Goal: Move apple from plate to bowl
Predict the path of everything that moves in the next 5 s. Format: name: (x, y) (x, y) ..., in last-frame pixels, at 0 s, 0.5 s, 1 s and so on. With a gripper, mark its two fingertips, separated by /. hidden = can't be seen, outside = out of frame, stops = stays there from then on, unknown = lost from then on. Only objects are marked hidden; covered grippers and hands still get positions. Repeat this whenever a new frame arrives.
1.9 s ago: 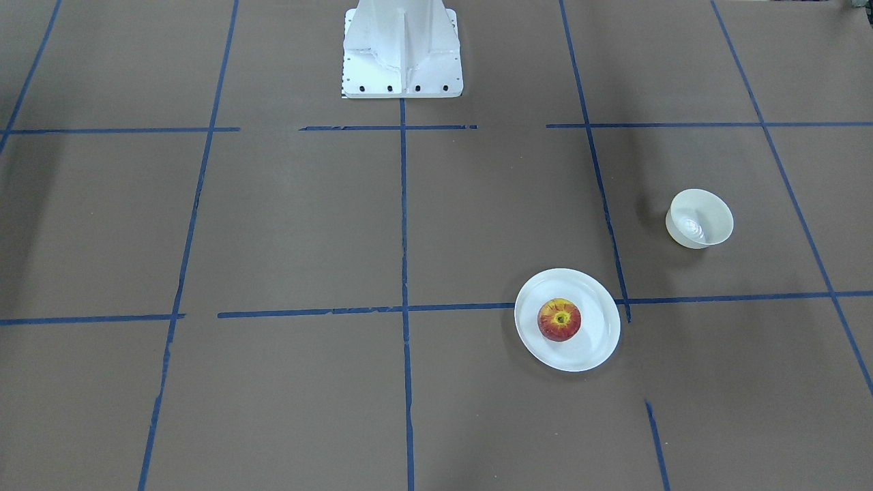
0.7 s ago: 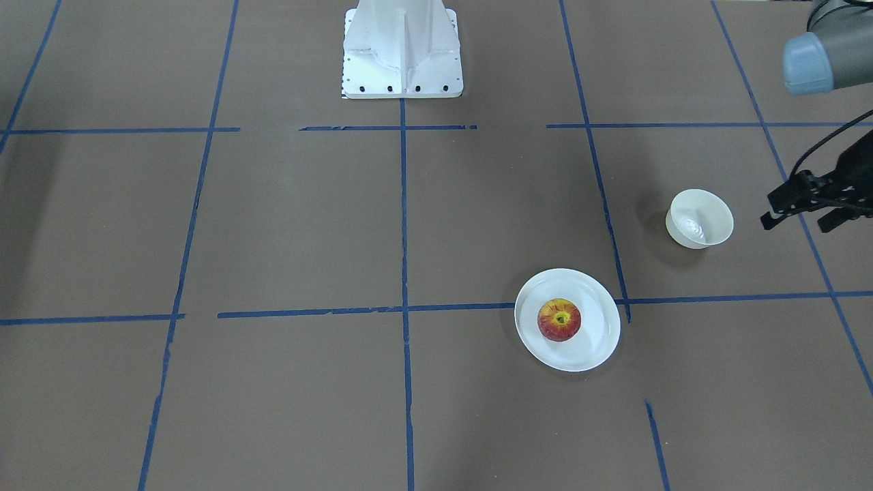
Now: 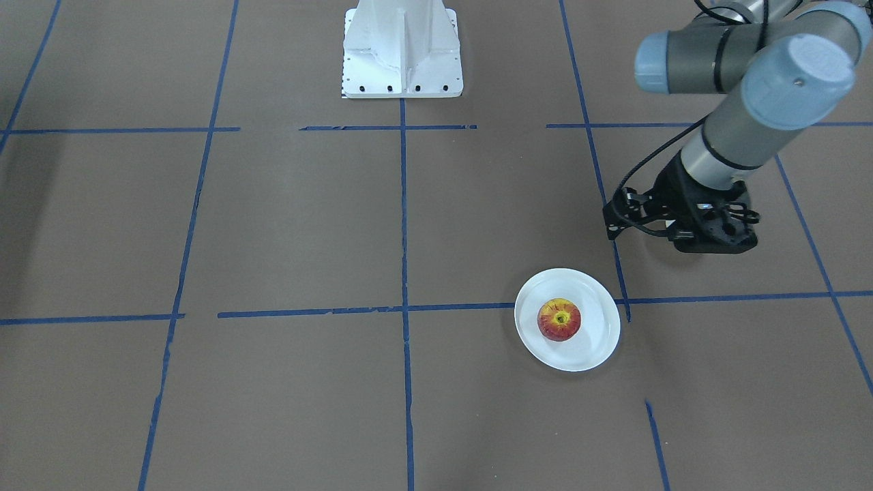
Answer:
red-yellow apple: (559, 319) (559, 319) (559, 319) (559, 319) (559, 319) (559, 319) (559, 319) (582, 306) (610, 288) (639, 271) (666, 251)
robot's left gripper: (664, 240)/(608, 238) (596, 259)/(544, 259) (577, 295)/(526, 297) (584, 307)/(533, 312) (584, 315)/(534, 320) (583, 323)/(533, 327) (581, 323)/(532, 328) (575, 322)/(528, 325) (582, 328)/(544, 330) (642, 288)/(600, 287) (701, 234)/(663, 231)

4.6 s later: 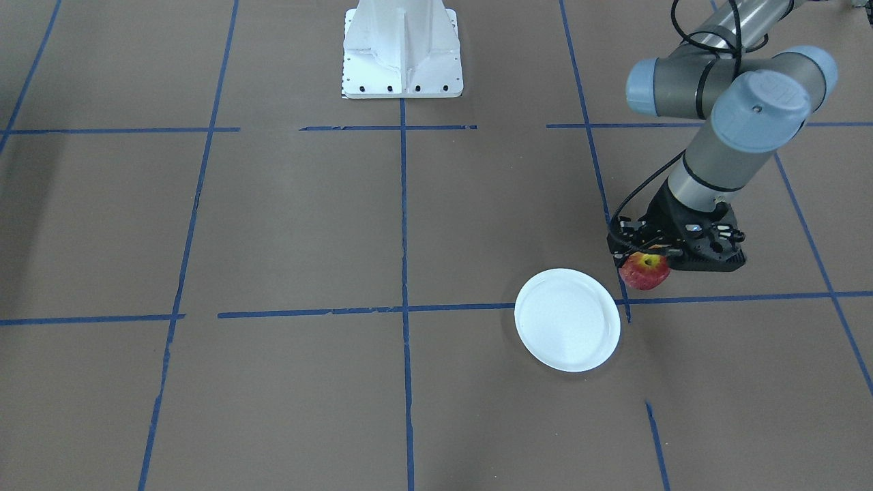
red-yellow apple: (645, 267) (671, 247) (697, 226) (712, 212) (703, 214) stops
robot's left gripper: (655, 273)/(614, 271) (711, 227)/(674, 224) (727, 216)/(693, 215) (719, 216)/(685, 215) (712, 216)/(679, 215) (718, 211)/(673, 210) (728, 203)/(682, 196) (807, 216)/(751, 203) outside/(851, 198) outside outside

